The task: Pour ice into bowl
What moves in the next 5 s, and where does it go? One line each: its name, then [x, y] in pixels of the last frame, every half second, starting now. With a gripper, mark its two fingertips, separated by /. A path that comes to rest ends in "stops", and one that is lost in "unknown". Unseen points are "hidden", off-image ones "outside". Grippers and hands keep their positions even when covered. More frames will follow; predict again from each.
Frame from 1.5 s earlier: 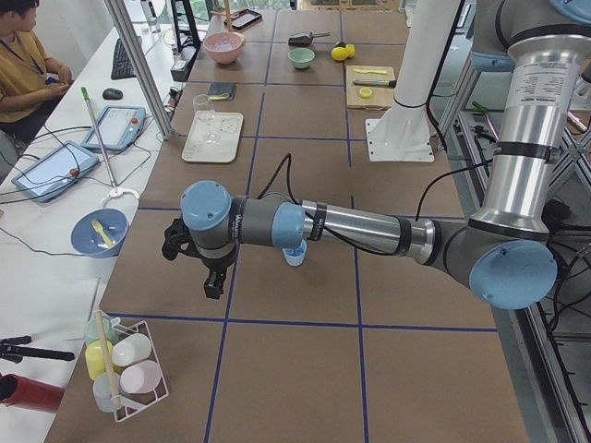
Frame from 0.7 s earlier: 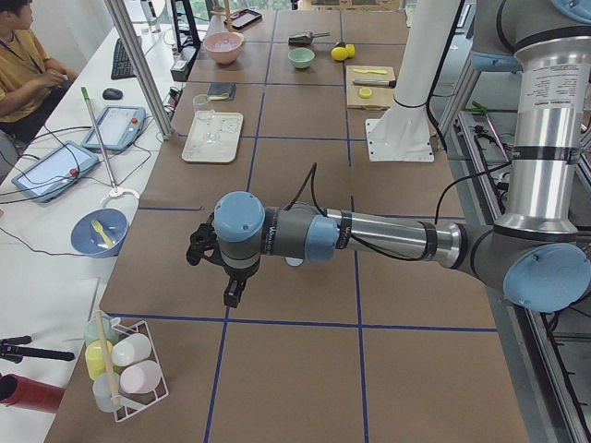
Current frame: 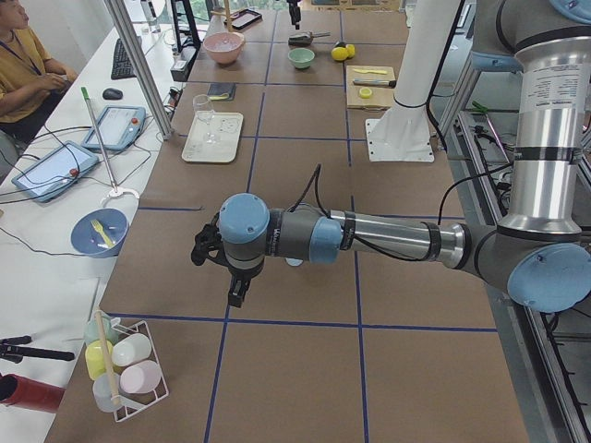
green bowl: [301, 58] [301, 58] [301, 58] [298, 61] [290, 68] [285, 79] [289, 106] [293, 132] [296, 148] stops
robot's left gripper: [240, 299]/[253, 266] [238, 296]/[251, 264] [235, 294]/[250, 262] [235, 294]/[250, 262] [234, 291]/[249, 260] [234, 287]/[251, 257] [235, 289]/[252, 259] [235, 287]/[253, 259] [236, 277]/[256, 252] [237, 250]/[257, 228] [246, 236]/[264, 214]
robot's right gripper: [299, 32]/[295, 27] [298, 46]/[295, 41] [302, 56]/[300, 51] [302, 57]/[302, 56] [293, 57]/[293, 56] [290, 83]/[290, 82] [302, 123]/[302, 123] [305, 139]/[306, 139] [304, 141]/[309, 138] [295, 111]/[305, 108] [287, 92]/[298, 91]

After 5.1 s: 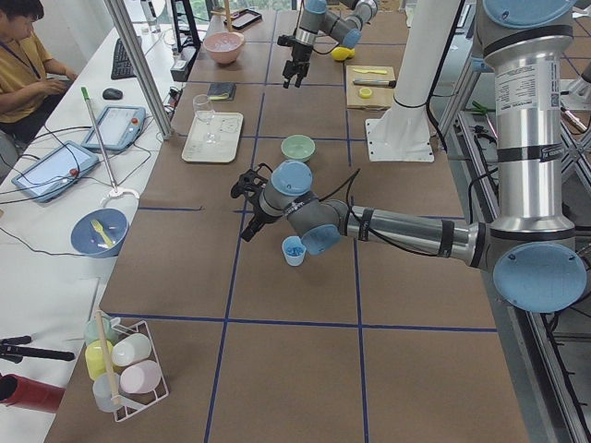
robot's left gripper: [247, 236]/[265, 215] [265, 249]/[277, 226] [288, 256]/[294, 231] [298, 258]/[302, 233] [304, 262]/[309, 239] [304, 262]/[309, 240] [300, 263]/[304, 241] [292, 270]/[294, 247] [288, 267]/[291, 245] [286, 266]/[289, 245] [282, 267]/[284, 246]
robot's right gripper: [286, 91]/[297, 90] [283, 84]/[294, 83] [283, 83]/[294, 82] [283, 83]/[294, 82] stops

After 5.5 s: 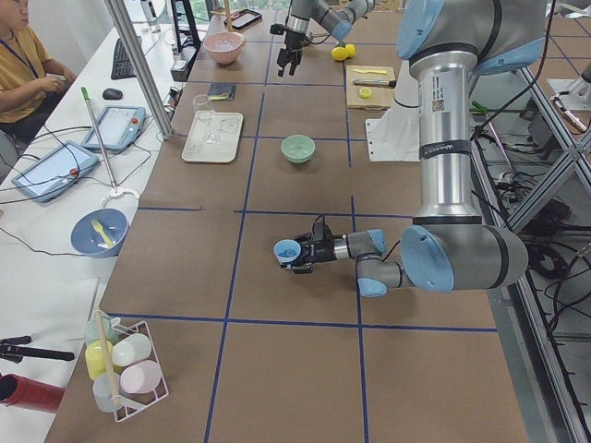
light blue cup: [287, 253] [284, 225] [281, 198] [278, 168] [276, 152] [277, 147] [283, 143] [284, 142] [289, 141] [293, 140] [296, 139]
ice cubes: [287, 253] hidden hidden hidden hidden hidden hidden hidden hidden hidden [297, 152]
robot's left gripper: [280, 265]/[281, 249] [275, 245]/[280, 232] [270, 204]/[279, 194] [268, 168]/[278, 163] [265, 158]/[274, 155] [267, 143]/[275, 147] [273, 140]/[281, 149] [275, 136]/[281, 149] [279, 134]/[284, 150] [289, 131]/[292, 147] [289, 132]/[291, 148]
robot's right gripper: [281, 79]/[291, 78] [281, 79]/[291, 78] [280, 73]/[290, 73] [281, 63]/[291, 62] [280, 60]/[290, 59] stops

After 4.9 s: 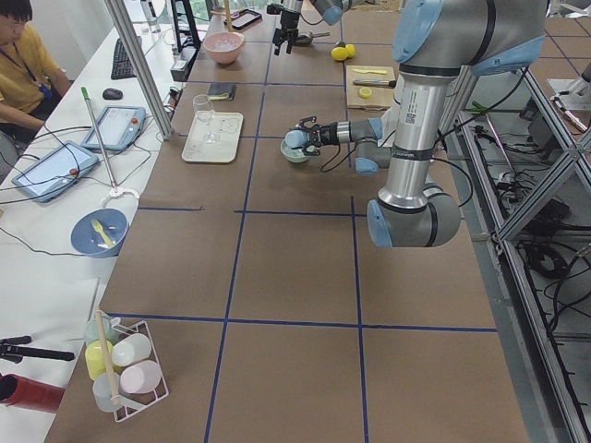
light blue cup: [296, 138] [295, 141] [293, 143] [291, 146] [286, 149] [277, 145] [273, 140] [274, 136] [276, 131] [276, 126] [271, 148]
robot's left gripper: [290, 131]/[292, 148] [288, 129]/[290, 146] [285, 125]/[287, 142] [284, 139]/[286, 156] [278, 140]/[279, 157] [267, 135]/[268, 152] [265, 133]/[266, 148] [265, 132]/[267, 141] [265, 129]/[271, 130] [265, 127]/[272, 127] [258, 140]/[267, 143]

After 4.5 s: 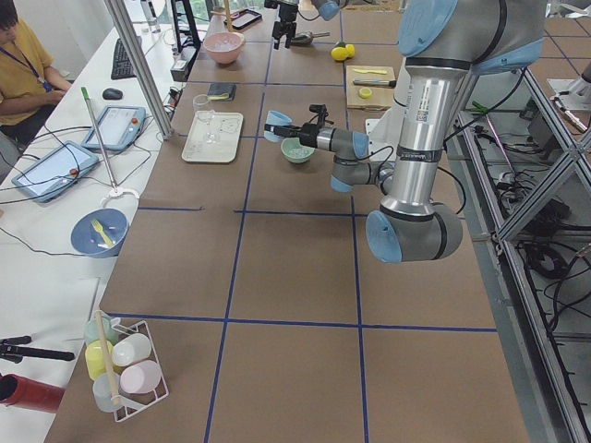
light blue cup: [276, 126] [271, 148] [266, 169] [264, 190] [265, 211] [270, 222] [277, 232] [284, 240] [288, 242] stops
robot's left gripper: [265, 128]/[272, 127] [258, 140]/[267, 143] [252, 167]/[262, 167] [257, 200]/[267, 194] [259, 225]/[266, 212] [259, 240]/[264, 226] [271, 244]/[275, 229] [276, 252]/[279, 236] [281, 253]/[283, 238] [282, 255]/[284, 239] [284, 259]/[288, 244]

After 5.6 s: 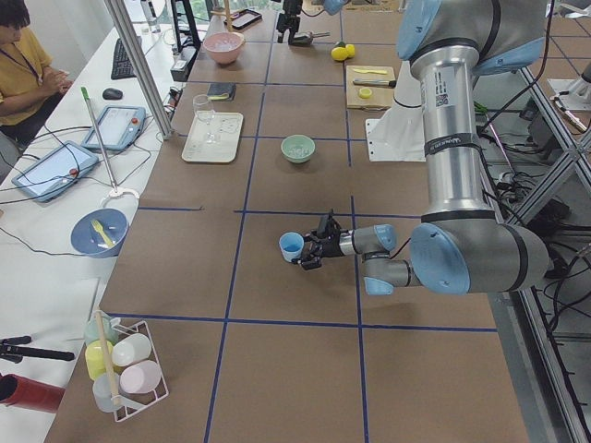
green bowl: [297, 149] [297, 149] [297, 149] [297, 149] [297, 149] [297, 149] [297, 149] [297, 145] [297, 129] [296, 106] [295, 72]
ice cubes: [297, 152] [297, 152] [297, 152] [297, 152] [297, 152] [297, 152] [297, 152] [297, 148] [296, 131] [295, 108] [295, 74]
robot's left gripper: [292, 261]/[299, 241] [304, 265]/[315, 247] [303, 272]/[318, 257] [285, 274]/[303, 262] [257, 264]/[276, 249] [227, 251]/[246, 233] [226, 256]/[243, 235] [231, 262]/[247, 240] stops
robot's right gripper: [281, 46]/[290, 46] [281, 47]/[291, 47] [286, 56]/[295, 56] [293, 68]/[301, 66] [297, 94]/[304, 89] [299, 122]/[305, 114] [296, 142]/[303, 133] [299, 150]/[303, 143] [303, 137]/[303, 137] [299, 102]/[300, 101] [298, 66]/[298, 66]

